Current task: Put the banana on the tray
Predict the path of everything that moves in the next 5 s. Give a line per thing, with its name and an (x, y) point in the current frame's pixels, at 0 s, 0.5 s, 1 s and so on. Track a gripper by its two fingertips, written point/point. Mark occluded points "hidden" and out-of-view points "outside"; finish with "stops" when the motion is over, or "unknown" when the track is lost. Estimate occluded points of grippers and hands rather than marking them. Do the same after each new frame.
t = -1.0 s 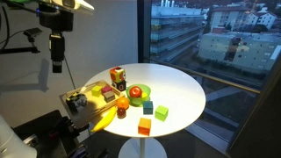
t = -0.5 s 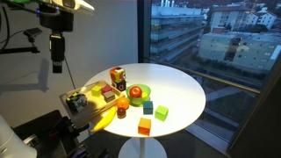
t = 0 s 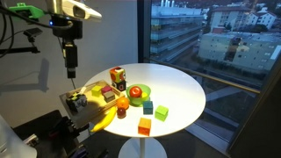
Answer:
gripper: (70, 78)/(68, 68) (87, 84)/(82, 75) (102, 91)/(93, 83) (110, 99)/(100, 92) (111, 102)/(100, 95) (111, 105)/(101, 97) (116, 111)/(105, 103) (115, 117)/(104, 110) (116, 121)/(105, 114) (114, 123)/(107, 119) (114, 122)/(109, 119)

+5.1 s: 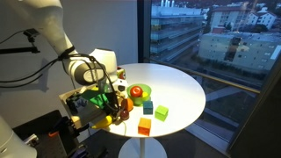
yellow banana: (107, 120) (104, 115) (100, 108) (94, 102) (90, 102) (91, 107) (92, 109) stops
gripper: (114, 122)/(109, 119) (111, 117)/(107, 114) (108, 109)/(103, 107) (101, 104)/(96, 101) (97, 103)/(93, 101) (98, 108)/(94, 106) (102, 110)/(93, 104) (103, 107)/(94, 100) (100, 103)/(91, 96) (91, 102)/(83, 94) (86, 93)/(79, 85)

